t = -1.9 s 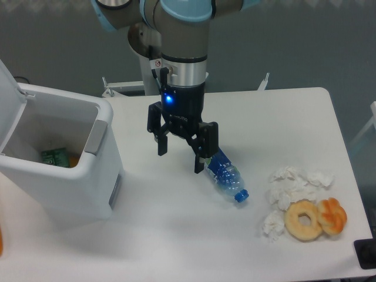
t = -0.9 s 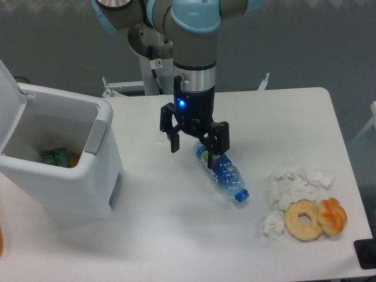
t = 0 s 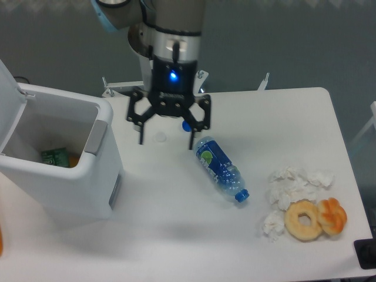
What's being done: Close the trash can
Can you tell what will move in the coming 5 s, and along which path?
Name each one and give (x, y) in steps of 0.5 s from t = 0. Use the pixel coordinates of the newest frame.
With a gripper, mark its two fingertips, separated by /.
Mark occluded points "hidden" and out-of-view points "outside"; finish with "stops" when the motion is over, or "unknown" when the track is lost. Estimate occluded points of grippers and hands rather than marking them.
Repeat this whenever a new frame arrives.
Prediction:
white trash can lid: (6, 102) (6, 102) (6, 102) (6, 102) (6, 102) (6, 102) (6, 102) (6, 101) (6, 97) (9, 95) (18, 106)
gripper: (191, 146)/(146, 142) (126, 119)/(75, 108) (44, 91)/outside outside outside outside outside outside outside outside outside

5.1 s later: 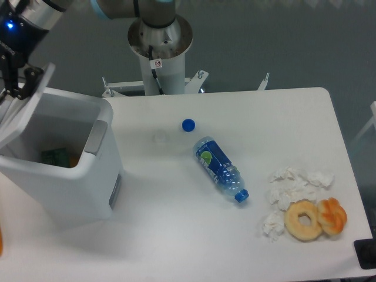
white trash can lid: (19, 107) (25, 113) (31, 118) (37, 122) (43, 126) stops
gripper: outside (22, 116)/outside (37, 124)/outside (58, 132)/(15, 107) (67, 135)/(24, 111) (78, 138)/(37, 116) (78, 138)/(37, 116) (78, 138)/(37, 116) (77, 136)/(35, 114) (85, 132)/(43, 110) (152, 124)/(105, 107)

